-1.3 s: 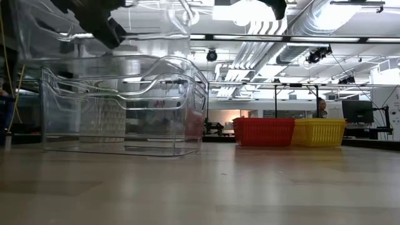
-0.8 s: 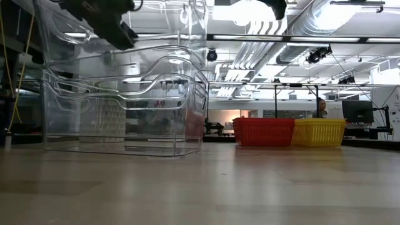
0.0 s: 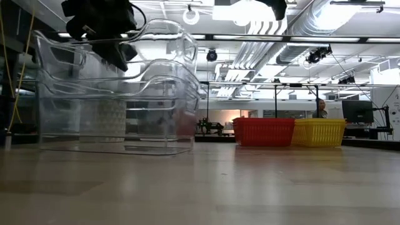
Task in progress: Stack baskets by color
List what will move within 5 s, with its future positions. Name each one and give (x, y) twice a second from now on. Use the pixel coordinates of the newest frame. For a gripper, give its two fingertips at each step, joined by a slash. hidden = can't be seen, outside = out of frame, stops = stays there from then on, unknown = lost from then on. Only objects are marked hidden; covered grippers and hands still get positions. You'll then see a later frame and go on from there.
clear plastic bin: (118, 72) (118, 78) (118, 83) (118, 88) stops
robot's left gripper: (128, 60)/(128, 60) (132, 65)/(130, 62) (148, 16)/(143, 1) outside outside outside outside outside outside outside (102, 11)/(102, 11)

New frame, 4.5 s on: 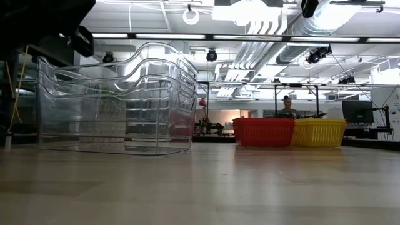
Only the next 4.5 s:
robot's left gripper: outside (102, 11)/(102, 11) (101, 11)/(101, 11) (101, 38)/(101, 38) (105, 43)/(105, 43) (104, 42)/(104, 42) (101, 39)/(101, 39) stops
robot's right gripper: outside outside outside (320, 21)/(320, 21) (311, 71)/(311, 71) (309, 80)/(309, 80) stops

